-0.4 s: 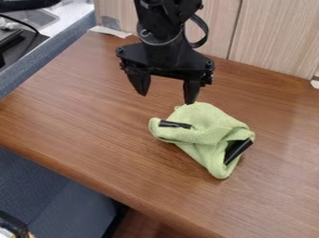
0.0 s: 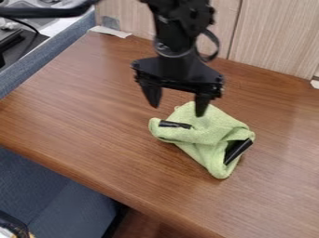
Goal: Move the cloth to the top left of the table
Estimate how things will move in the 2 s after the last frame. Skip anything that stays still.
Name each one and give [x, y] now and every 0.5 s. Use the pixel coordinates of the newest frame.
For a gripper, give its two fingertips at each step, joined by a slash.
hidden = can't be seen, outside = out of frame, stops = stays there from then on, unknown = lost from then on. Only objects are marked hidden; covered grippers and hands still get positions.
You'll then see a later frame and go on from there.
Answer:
green cloth with black tape: [205, 136] [207, 138] [206, 141] [194, 123] [170, 101]
black robot gripper: [155, 108]/[199, 117] [185, 126]/[224, 135] [191, 134]/[227, 143] [179, 116]/[215, 120] [156, 95]/[192, 94]

